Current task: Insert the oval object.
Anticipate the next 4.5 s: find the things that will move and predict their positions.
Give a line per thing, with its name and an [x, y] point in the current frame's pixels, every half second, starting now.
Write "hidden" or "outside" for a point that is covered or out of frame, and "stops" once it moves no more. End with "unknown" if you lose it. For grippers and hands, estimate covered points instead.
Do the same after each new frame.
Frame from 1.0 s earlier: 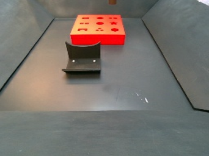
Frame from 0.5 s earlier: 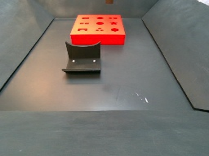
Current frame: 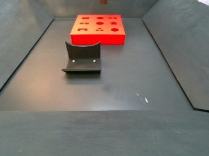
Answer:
brown oval peg: [103, 2] [100, 2] [99, 4] [99, 6] [99, 7] [98, 8] [99, 9] stops

